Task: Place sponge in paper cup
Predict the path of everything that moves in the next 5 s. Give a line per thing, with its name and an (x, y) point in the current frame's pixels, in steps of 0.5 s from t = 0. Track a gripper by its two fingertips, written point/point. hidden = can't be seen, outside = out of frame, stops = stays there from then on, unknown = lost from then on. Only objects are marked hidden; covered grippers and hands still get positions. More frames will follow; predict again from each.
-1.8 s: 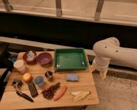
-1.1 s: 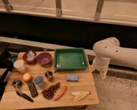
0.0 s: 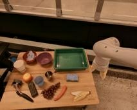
robot's right gripper: (92, 71)/(106, 78) (92, 71)/(106, 78) (89, 64)/(102, 71) (83, 62)/(95, 69) (81, 65)/(93, 71) (79, 68)/(90, 75) (77, 68)/(88, 75) (73, 69)/(84, 74) (71, 70)/(81, 74) (74, 72)/(84, 77) (74, 73)/(84, 78)

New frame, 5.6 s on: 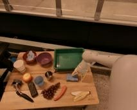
blue sponge: (72, 78) (72, 77) (70, 76) (72, 70) (74, 60) (71, 58) (71, 54) (61, 49) (56, 48) (53, 46) (43, 44)
robot's right gripper: (73, 74)/(83, 79) (76, 76)/(78, 77) (76, 75)/(77, 75) (79, 70)/(79, 70) (81, 60)/(81, 60) (77, 57)/(78, 57) (78, 54)/(79, 54) (67, 48)/(68, 48) (62, 46)/(63, 46) (60, 44)/(61, 44) (49, 40)/(50, 40)

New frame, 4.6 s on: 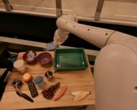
blue sponge: (52, 46) (40, 43) (31, 42) (27, 44) (20, 47) (14, 50) (13, 54) (12, 61) (13, 62) (14, 63) (16, 62)
robot's right gripper: (58, 44)/(59, 44) (47, 39)/(48, 39) (35, 39)/(36, 38) (35, 39)/(36, 39) (28, 45)/(29, 44) (21, 47)/(22, 47) (21, 48)/(22, 48) (20, 56)/(21, 56) (18, 58)/(19, 58) (21, 59)/(22, 59) (25, 57)/(26, 57)

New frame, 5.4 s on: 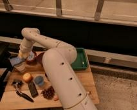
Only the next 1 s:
robot's right gripper: (21, 58)/(27, 57) (16, 58)/(29, 56) (16, 60)/(29, 57)

